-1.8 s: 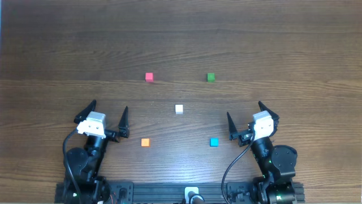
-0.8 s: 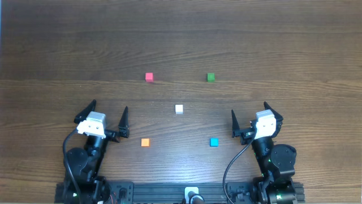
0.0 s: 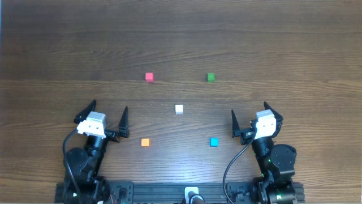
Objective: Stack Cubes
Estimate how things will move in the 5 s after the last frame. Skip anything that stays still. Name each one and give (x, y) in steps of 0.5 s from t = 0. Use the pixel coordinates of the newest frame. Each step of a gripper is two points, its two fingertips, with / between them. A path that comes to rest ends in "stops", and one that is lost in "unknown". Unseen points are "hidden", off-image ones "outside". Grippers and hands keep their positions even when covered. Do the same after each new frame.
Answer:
robot's left gripper: (96, 101)/(126, 107) (96, 101)/(126, 107) (112, 81)/(140, 88) (125, 65)/(152, 64) (137, 76)/(161, 74) (141, 82)/(161, 80) (142, 81)/(157, 79) (147, 79)/(155, 78) (148, 82)/(153, 82) (176, 96)/(182, 96) (178, 111)/(184, 111)

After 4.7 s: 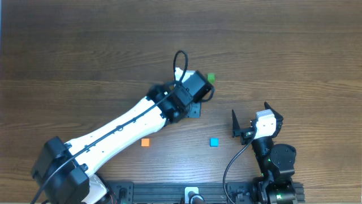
robot's left gripper: (184, 105)/(190, 105) (176, 109)/(182, 109) (177, 108)/(182, 107) (176, 107)/(181, 106) (176, 106)/(182, 106) (176, 106)/(182, 106) (176, 106)/(182, 106) (173, 108)/(186, 107) (164, 108)/(190, 106) (138, 133)/(165, 131) (136, 141)/(160, 139)

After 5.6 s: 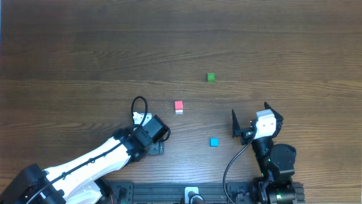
robot's left gripper: (138, 143)/(158, 142) (145, 143)/(151, 142) (145, 141)/(151, 141) (177, 105)/(183, 104) (177, 101)/(183, 100) (176, 104)/(182, 103) (176, 105)/(182, 104) (177, 105)/(182, 104) (172, 106)/(187, 104) (168, 96)/(195, 93) (117, 80)/(143, 72)

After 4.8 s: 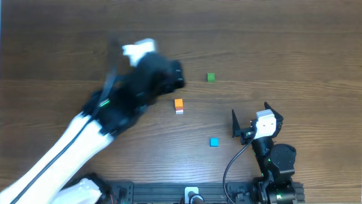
robot's left gripper: (147, 73)/(177, 64) (93, 104)/(118, 99) (97, 104)/(125, 109) (94, 99)/(122, 104) (96, 102)/(124, 107) stops
robot's right gripper: (233, 111)/(263, 104) (234, 111)/(263, 104) (234, 111)/(263, 104) (234, 111)/(263, 104) (234, 111)/(263, 104) (234, 111)/(263, 104) (234, 106)/(265, 99) (222, 84)/(250, 78) (198, 69)/(226, 66) (195, 77)/(220, 77) (200, 77)/(220, 78)

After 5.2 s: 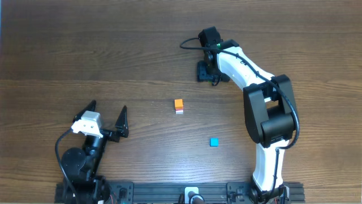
robot's right gripper: (203, 77)/(218, 77) (207, 78)/(214, 78) (209, 78)/(213, 78) (206, 78)/(210, 78) (171, 99)/(176, 98) (175, 103)/(179, 102) (176, 101)/(181, 101) (176, 101)/(180, 100) (171, 101)/(186, 100) (166, 102)/(193, 100) (185, 110)/(216, 106)

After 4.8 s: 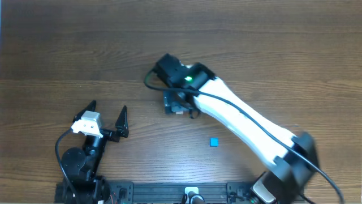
robot's right gripper: (174, 105)/(203, 102) (201, 135)/(230, 133) (203, 142)/(228, 142) (204, 141)/(221, 141) (208, 141)/(217, 141) (211, 141)/(214, 141) (200, 113)/(204, 113) (180, 90)/(184, 90) (175, 95)/(179, 95) stops

